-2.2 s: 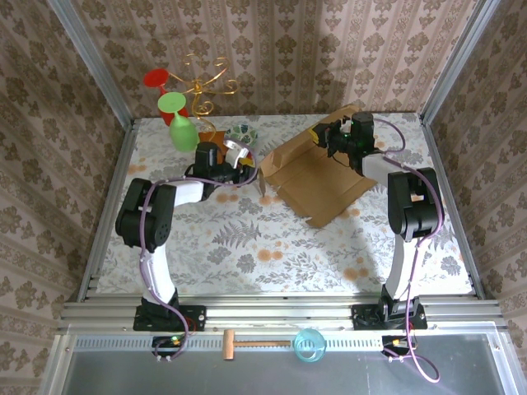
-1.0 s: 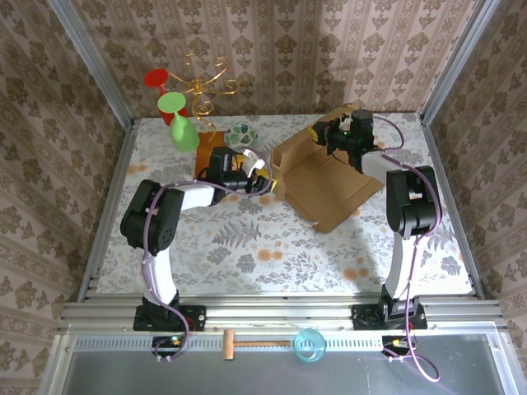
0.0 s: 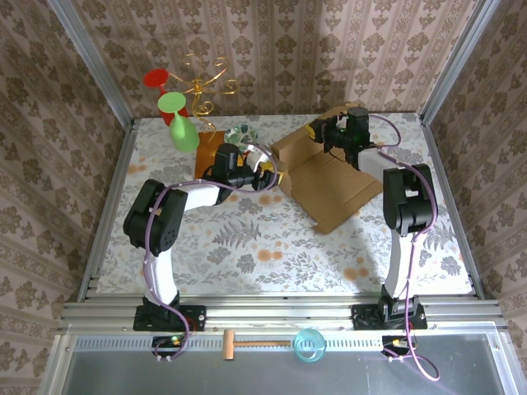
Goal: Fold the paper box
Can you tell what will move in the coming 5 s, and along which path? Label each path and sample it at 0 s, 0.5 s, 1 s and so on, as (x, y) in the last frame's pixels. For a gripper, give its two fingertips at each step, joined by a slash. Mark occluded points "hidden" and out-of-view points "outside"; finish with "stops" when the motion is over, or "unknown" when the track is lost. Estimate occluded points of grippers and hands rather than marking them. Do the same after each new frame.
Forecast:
brown cardboard box: (326, 168) (324, 167) (324, 166) (324, 166) (323, 166) (322, 166) (321, 166) (319, 166) (316, 167) (313, 166) (310, 165)
robot's left gripper: (274, 166)/(282, 174) (272, 159)/(281, 167) (272, 158)/(284, 166) (270, 158)/(284, 166) (270, 156)/(284, 163) (270, 154)/(281, 158) (270, 152)/(278, 154) (271, 151)/(271, 151) (268, 150)/(274, 151) (263, 147)/(268, 148) (261, 143)/(267, 145)

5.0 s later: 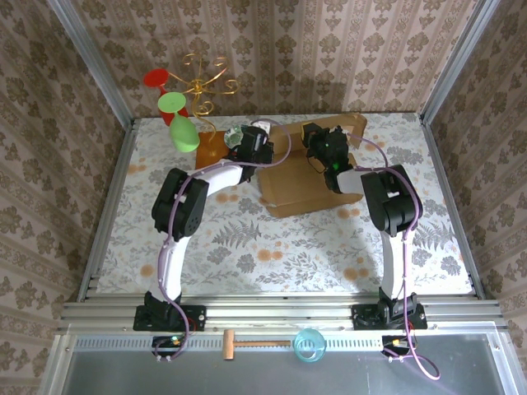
brown cardboard box: (310, 165) (310, 165) (307, 172) (303, 183) (305, 189) (306, 189) (306, 186) (310, 180) (310, 178) stops
robot's right gripper: (302, 125)/(301, 126) (303, 125)/(303, 126) (318, 126)/(316, 143) (373, 117)/(375, 134) (360, 128)/(364, 142) (355, 136)/(360, 150) (353, 133)/(354, 138) (359, 124)/(362, 139) (360, 159)/(367, 173) (358, 154)/(365, 166) (351, 148)/(358, 159)

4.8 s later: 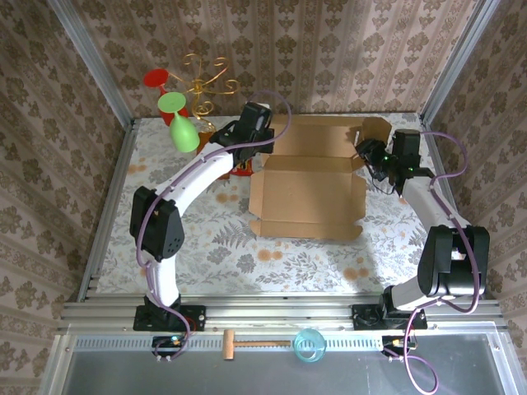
brown cardboard box: (312, 176) (309, 172) (305, 168) (303, 169) (300, 171) (300, 170) (298, 170) (290, 170) stops
robot's left gripper: (262, 137)/(264, 137) (263, 134)/(264, 134) (258, 132)/(260, 132) (254, 126)/(256, 126) (256, 129)/(257, 130) (256, 130)/(257, 131) (254, 129)/(256, 129) (246, 127)/(247, 127) (247, 128)/(249, 128) stops
robot's right gripper: (357, 148)/(364, 159) (341, 149)/(348, 160) (341, 141)/(349, 152) (385, 123)/(395, 131) (367, 140)/(378, 138) (362, 140)/(370, 136) (360, 135)/(370, 129) (361, 129)/(368, 126) (357, 136)/(363, 133) (344, 140)/(349, 136) (337, 138)/(345, 133)

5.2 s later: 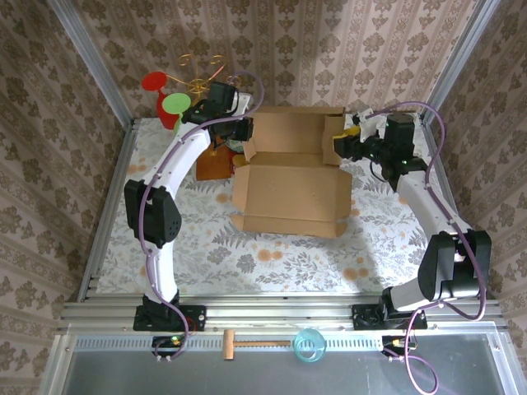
brown cardboard box: (292, 170) (297, 169) (301, 171) (306, 169) (308, 170) (309, 175) (311, 183) (312, 190) (312, 200) stops
robot's left gripper: (249, 131)/(250, 131) (251, 133)/(252, 133) (253, 134)/(255, 134) (256, 132)/(258, 132) (260, 131)/(261, 131) (262, 131)/(263, 131) (266, 137)/(267, 137) (271, 154)/(273, 154) (271, 167)/(276, 168) (270, 173)/(279, 173) (272, 177)/(272, 177)
robot's right gripper: (333, 138)/(344, 132) (339, 131)/(343, 130) (345, 132)/(345, 132) (350, 126)/(352, 125) (348, 127)/(356, 126) (358, 123)/(360, 123) (363, 133)/(365, 133) (360, 152)/(362, 152) (356, 161)/(358, 160) (355, 165)/(357, 165) (355, 167)/(357, 167)

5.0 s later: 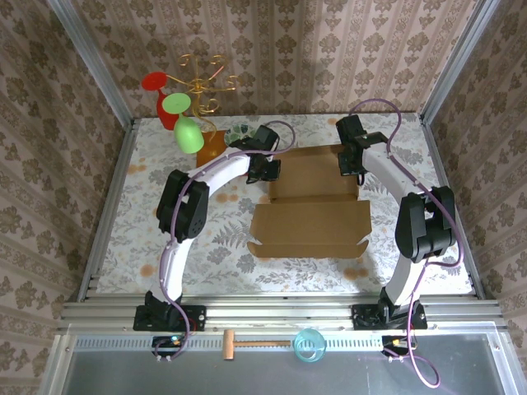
robot's left gripper: (272, 177)/(272, 177) (265, 177)/(275, 178) (263, 174)/(278, 174) (265, 183)/(267, 183) (267, 181)/(268, 181) (267, 181)/(267, 181) (267, 180)/(267, 180) (267, 179)/(268, 179) (267, 179)/(267, 179) (268, 177)/(268, 177) (264, 166)/(278, 166)
robot's right gripper: (355, 167)/(357, 167) (355, 170)/(357, 169) (354, 171)/(355, 171) (353, 171)/(354, 170) (355, 171)/(356, 171) (351, 173)/(356, 172) (346, 188)/(360, 187) (348, 187)/(356, 187) (351, 185)/(356, 185) (353, 185)/(354, 185) (356, 189)/(357, 189)

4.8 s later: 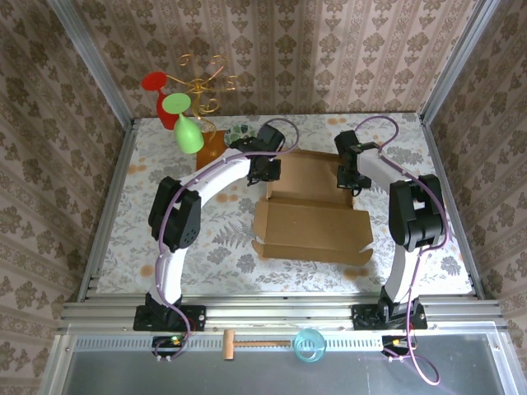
brown cardboard box: (312, 207) (315, 200) (313, 189) (313, 183) (314, 181) (311, 180) (298, 179) (294, 188) (291, 184) stops
robot's left gripper: (268, 175)/(269, 175) (264, 153)/(279, 152) (240, 157)/(255, 152) (249, 192)/(265, 185) (260, 195)/(268, 192) (258, 172)/(258, 172) (256, 147)/(256, 147) (270, 141)/(270, 141) (280, 136)/(280, 136) (286, 133)/(287, 137) (215, 137)/(234, 141)
robot's right gripper: (354, 186)/(355, 186) (360, 191)/(361, 191) (367, 198)/(368, 198) (362, 201)/(362, 201) (360, 203)/(361, 204) (343, 184)/(358, 199) (341, 171)/(358, 184) (335, 148)/(352, 147) (325, 141)/(341, 132) (326, 138)/(326, 138) (333, 148)/(333, 148)

